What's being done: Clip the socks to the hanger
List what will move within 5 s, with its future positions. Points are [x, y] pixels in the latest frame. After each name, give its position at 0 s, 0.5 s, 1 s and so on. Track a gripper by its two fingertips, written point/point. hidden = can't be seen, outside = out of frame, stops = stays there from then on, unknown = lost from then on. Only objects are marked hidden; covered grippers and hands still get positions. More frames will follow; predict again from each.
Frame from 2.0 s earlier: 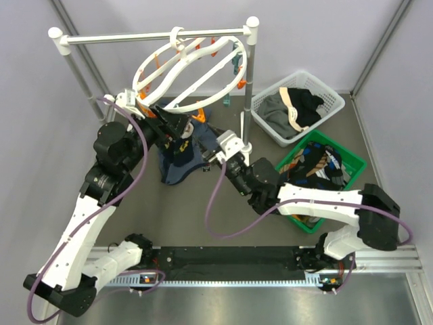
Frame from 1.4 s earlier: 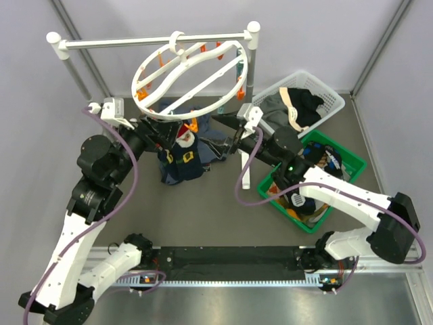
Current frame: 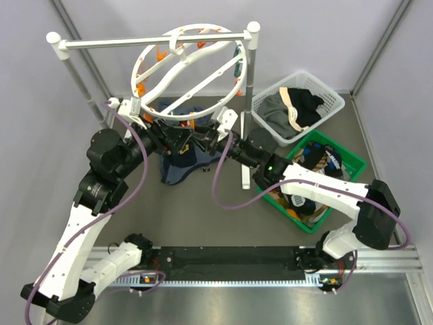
navy Santa sock: [181, 146] [173, 154] [171, 145] [168, 147] [171, 143] [168, 145] [166, 147] [165, 142] [164, 145] [165, 143] [167, 141]
robot's left gripper: [178, 126]/[192, 128] [174, 121]/[182, 121] [175, 119]/[175, 119] [172, 117]/[172, 117] [174, 115]/[174, 115] [171, 115]/[175, 115] [157, 119]/[176, 120] [161, 122]/[179, 122] [165, 117]/[177, 117] [171, 116]/[177, 116] [174, 115]/[180, 116]
robot's right gripper: [186, 131]/[189, 126] [185, 128]/[189, 123] [178, 132]/[187, 123] [182, 127]/[192, 115] [180, 131]/[183, 125] [180, 128]/[181, 127] [175, 130]/[176, 129] [175, 129]/[176, 127] [174, 127]/[175, 126] [175, 127]/[177, 126] [185, 151]/[197, 136]

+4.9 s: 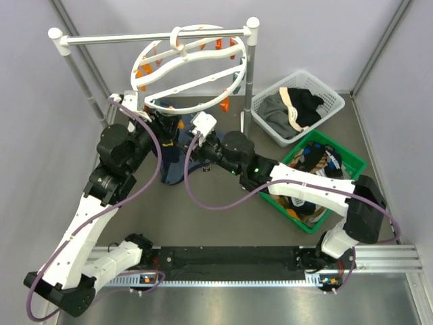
black sock with blue marks: [307, 179] [307, 179] [307, 179] [305, 179] [304, 179] [304, 179] [303, 179] [302, 180] [302, 183] stops
robot's left gripper: [173, 114]/[179, 114] [177, 121]/[182, 122] stops
robot's right gripper: [178, 144]/[186, 133] [225, 169]/[246, 156] [294, 160]/[318, 165] [302, 158]/[318, 164] [308, 146]/[316, 150] [315, 151]/[317, 152] [320, 146]/[320, 146] [312, 150]/[313, 150] [307, 163]/[310, 164] [310, 166]/[311, 167] [305, 183]/[308, 183]

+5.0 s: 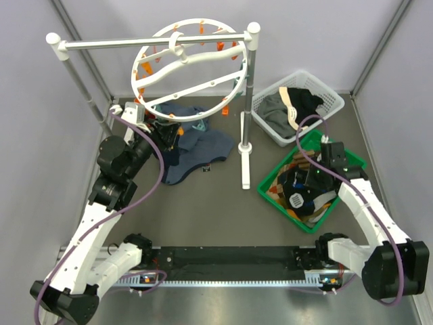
black sock with blue marks: [301, 186] [301, 184] [294, 172] [265, 161] [216, 168] [205, 174] [203, 173] [204, 173] [202, 166] [203, 158] [199, 154]
robot's left gripper: [174, 120]/[179, 121] [175, 121]/[180, 122] [176, 121]/[181, 122] [180, 117]/[184, 118] [182, 117]/[186, 119] [184, 119]/[188, 120] [185, 121]/[189, 122] [186, 121]/[189, 122] [185, 121]/[189, 123] [184, 121]/[191, 124] [178, 120]/[191, 124]
robot's right gripper: [305, 183]/[308, 184] [309, 173]/[310, 173] [305, 144]/[305, 143] [266, 135]/[266, 135] [213, 154]/[213, 153] [200, 153]/[201, 153] [197, 150]/[197, 150] [196, 147]/[196, 147] [196, 144]/[196, 143] [195, 140]/[195, 140] [196, 148]/[202, 136]

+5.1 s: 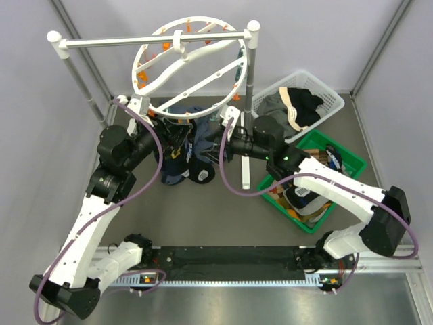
navy Santa sock: [173, 150] [170, 147] [168, 144] [165, 141] [163, 138] [160, 135] [158, 132] [155, 129] [153, 126] [150, 123] [148, 120]
black sock with blue marks: [198, 154] [196, 155] [194, 155] [193, 156] [191, 157] [190, 157] [188, 158] [187, 158] [185, 159] stops
robot's left gripper: [177, 120]/[190, 124] [174, 118]/[188, 121] [174, 120]/[189, 129] [180, 123]/[193, 134] [205, 124]/[219, 130] [191, 125]/[206, 126] [199, 124]/[200, 124] [183, 123]/[185, 123] [195, 126]/[198, 127] [202, 127]/[204, 128] [195, 124]/[204, 130]
robot's right gripper: [199, 150]/[205, 138] [217, 134]/[224, 120] [209, 132]/[214, 117] [209, 122]/[211, 116] [201, 125]/[204, 120] [201, 128]/[205, 123] [194, 135]/[204, 125] [197, 140]/[208, 124] [194, 145]/[198, 129] [197, 142]/[198, 128] [197, 135]/[197, 130]

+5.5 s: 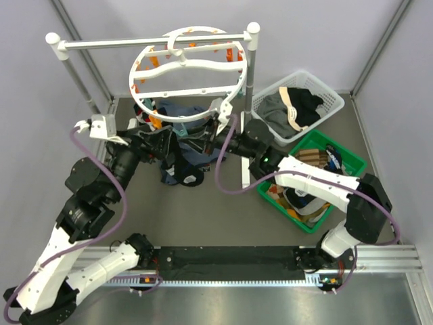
robot's left gripper: [151, 125]/[171, 126] [156, 130]/[178, 127] [158, 129]/[176, 125] [157, 127]/[174, 123] [161, 128]/[176, 124] [159, 131]/[171, 127] [168, 129]/[176, 127] [167, 123]/[174, 121] [179, 126]/[186, 126] [186, 126]/[192, 127] [188, 127]/[193, 128]
robot's right gripper: [178, 137]/[180, 132] [167, 132]/[171, 128] [169, 131]/[172, 126] [166, 132]/[169, 128] [163, 135]/[166, 131] [168, 139]/[170, 135] [170, 138]/[173, 134] [172, 152]/[180, 136] [217, 166]/[237, 151] [301, 148]/[324, 153] [325, 144]/[341, 152]

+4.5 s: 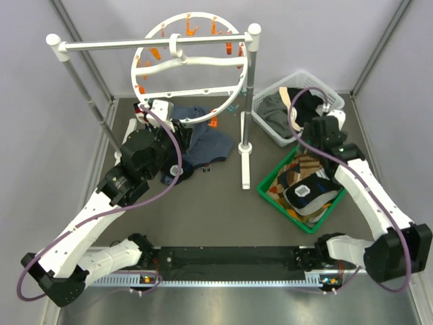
black sock with blue marks: [319, 179] [319, 179] [319, 179] [315, 177] [293, 175] [260, 175] [237, 174] [222, 172] [212, 170] [210, 170] [208, 170]
robot's right gripper: [304, 147]/[327, 152] [325, 144]/[341, 152] [330, 150]/[332, 150] [324, 139]/[324, 139] [289, 128]/[290, 127] [243, 141]/[243, 141] [207, 151]/[207, 151] [198, 141]/[199, 141] [196, 140]/[197, 140] [194, 137]/[194, 136] [192, 135]/[192, 135]

